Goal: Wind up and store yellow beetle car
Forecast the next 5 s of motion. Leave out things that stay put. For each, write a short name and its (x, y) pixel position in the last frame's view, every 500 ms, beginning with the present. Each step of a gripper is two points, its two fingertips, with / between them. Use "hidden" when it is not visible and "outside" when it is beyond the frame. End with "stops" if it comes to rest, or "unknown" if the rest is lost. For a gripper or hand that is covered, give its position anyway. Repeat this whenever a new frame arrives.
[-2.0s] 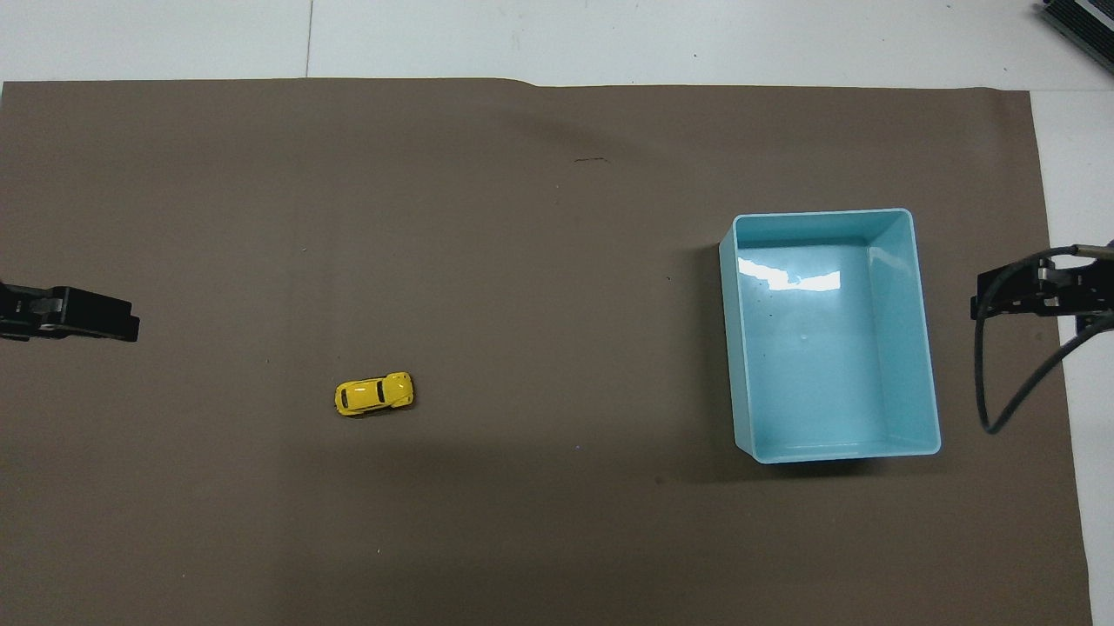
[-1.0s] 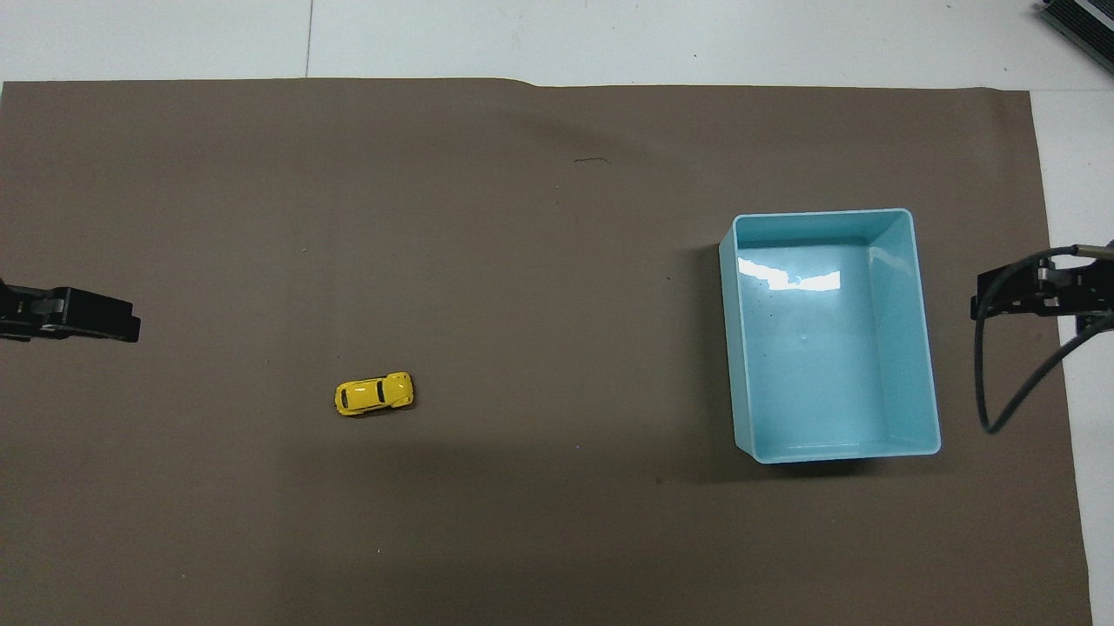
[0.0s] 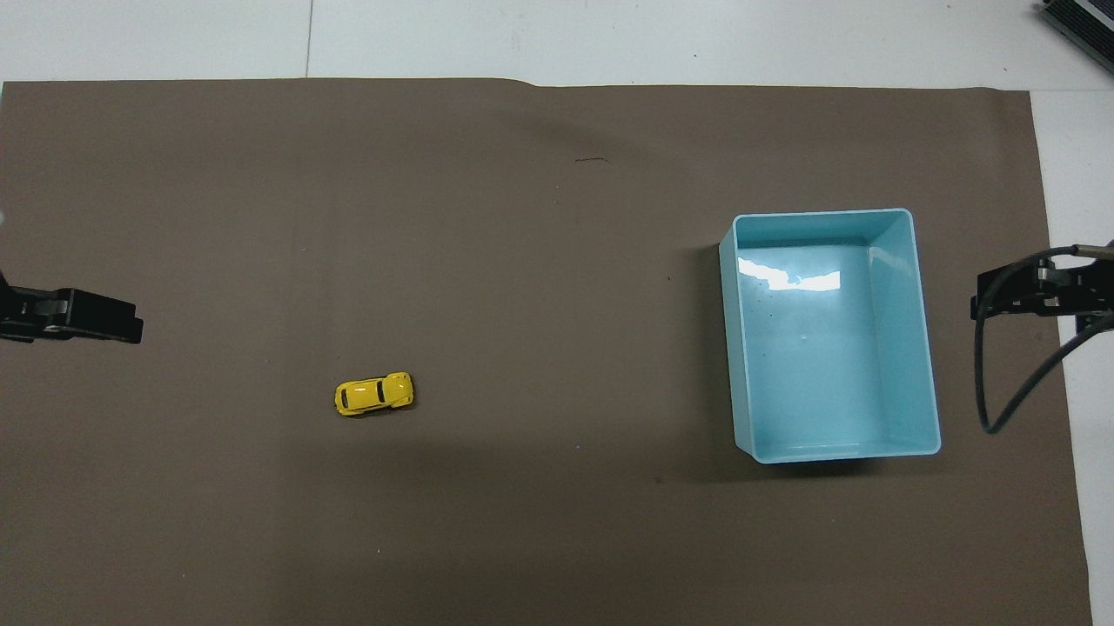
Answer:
robot's left gripper: (130, 330)/(28, 331) (132, 331)/(31, 332) (151, 340)/(53, 343) (219, 335)/(127, 354) (254, 331)/(176, 377) (269, 322)/(223, 392) (271, 323)/(258, 397) (286, 340)/(285, 409) (341, 341)/(346, 406) (369, 348)/(381, 408) (366, 353)/(379, 409)

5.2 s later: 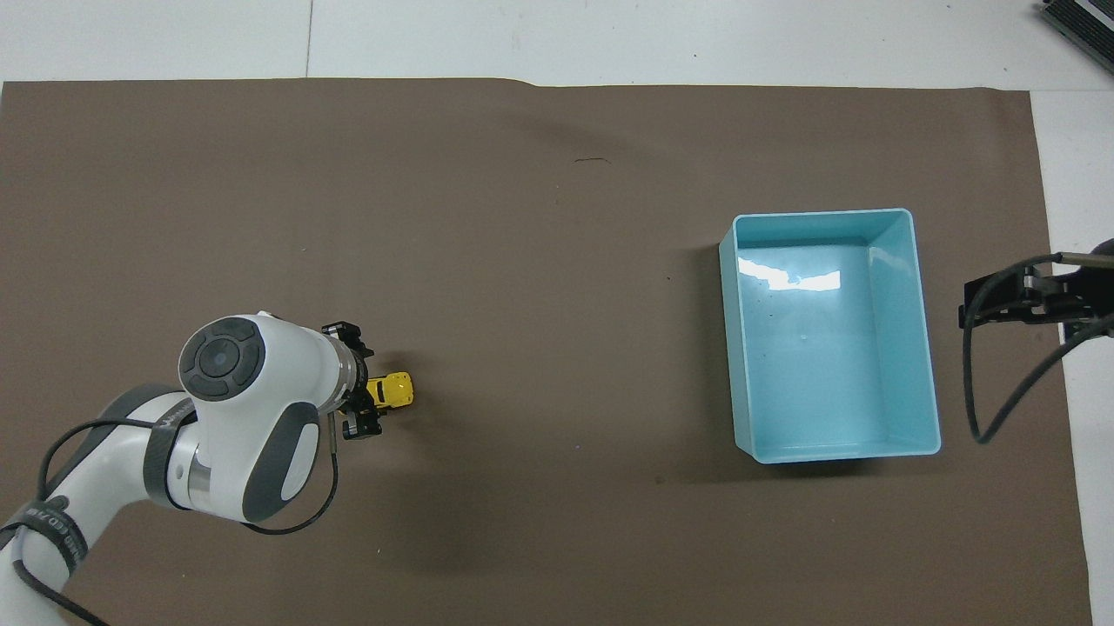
yellow beetle toy car: (374, 395) (374, 394) (376, 389) (367, 389) (334, 389) (326, 387) (369, 380) (485, 360) (617, 335) (651, 329) (651, 329)
robot's left gripper: (366, 354)/(379, 409) (367, 363)/(378, 408) (371, 372)/(377, 400) (368, 373)/(372, 400) (329, 374)/(332, 401) (319, 372)/(323, 399) (289, 357)/(297, 408) (281, 335)/(287, 398) (281, 335)/(287, 398) (281, 334)/(287, 397) (279, 322)/(285, 387)
robot's right gripper: (1067, 330)/(967, 318) (1070, 331)/(970, 317) (1070, 331)/(970, 317) (1070, 331)/(970, 317) (1070, 331)/(970, 317) (1070, 331)/(970, 317) (1070, 331)/(970, 317) (1070, 331)/(970, 317) (1077, 331)/(977, 317) (1074, 327)/(975, 315) (1001, 303)/(910, 295)

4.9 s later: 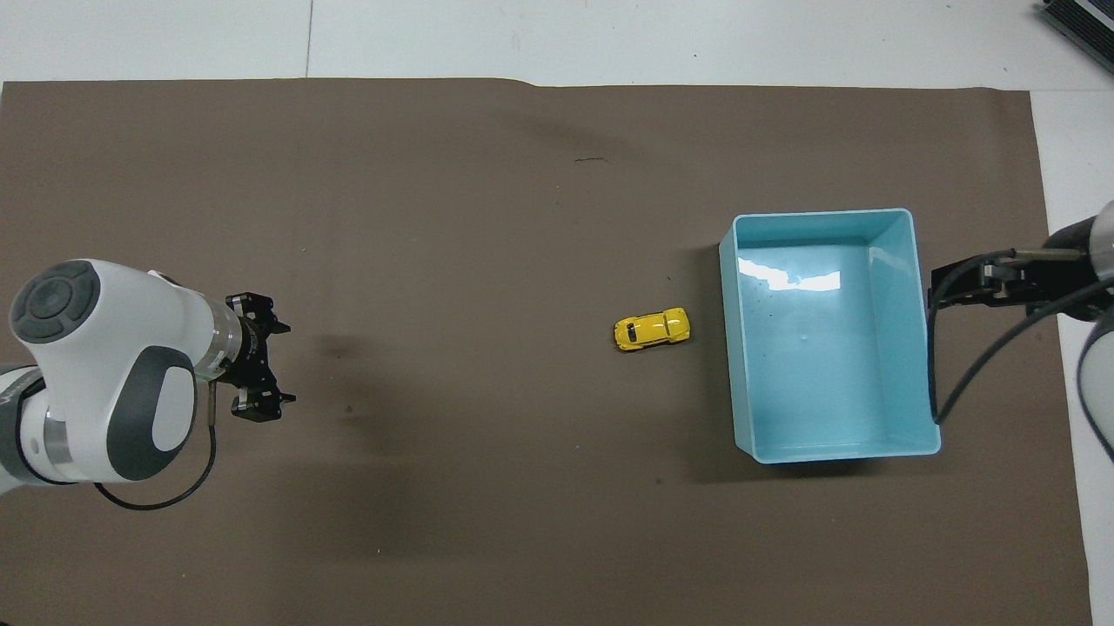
yellow beetle toy car: (651, 329) (651, 329) (651, 329) (651, 329) (651, 329) (651, 329) (649, 329) (664, 325) (716, 323) (776, 315) (820, 323)
robot's left gripper: (281, 330)/(287, 394) (262, 277)/(266, 348) (244, 242)/(226, 318) (240, 249)/(192, 316) (218, 268)/(147, 314) (173, 320)/(83, 330) (116, 323)/(12, 329) (116, 322)/(11, 328) (98, 326)/outside stops
robot's right gripper: (1028, 306)/(935, 299) (919, 302)/(838, 274) (815, 311)/(759, 257) (730, 316)/(705, 251) (670, 345)/(662, 282) (657, 344)/(653, 307) (655, 341)/(652, 312) (678, 333)/(671, 300) (736, 331)/(713, 302) (801, 320)/(767, 304) (840, 323)/(805, 317)

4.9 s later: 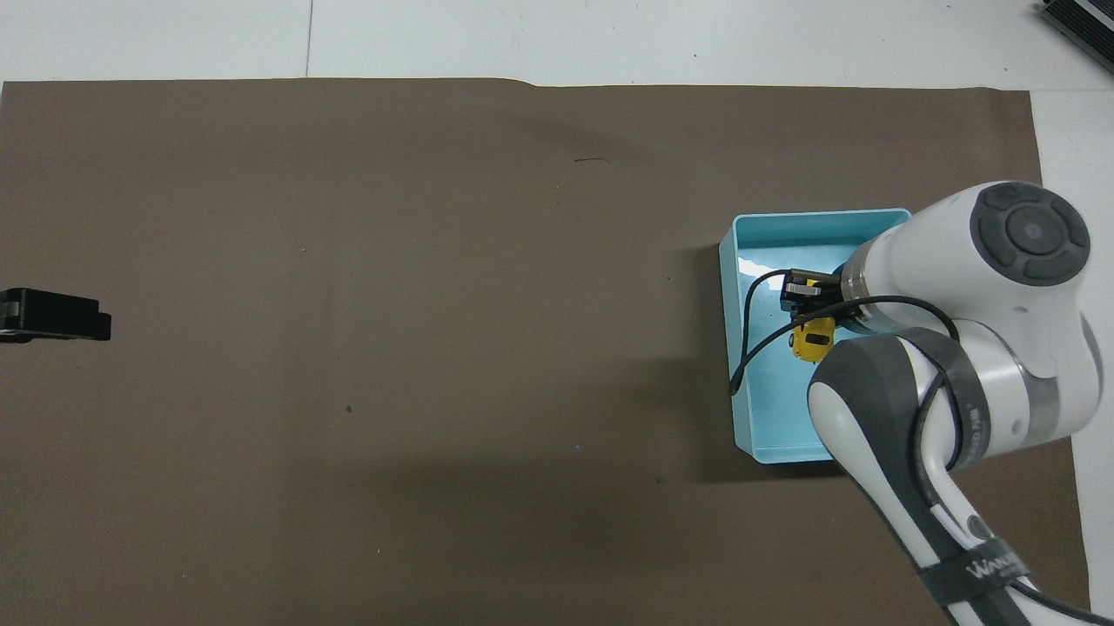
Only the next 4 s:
yellow beetle toy car: (818, 318) (828, 339) (815, 357) (803, 367) stops
robot's right gripper: (834, 319)/(798, 311) (848, 339)/(815, 336) (833, 362)/(802, 361) (875, 342)/(809, 340) (956, 312)/(878, 307) (1062, 314)/(967, 303) outside/(1015, 304) (1112, 312)/(1010, 299) (1109, 312)/(1006, 299)

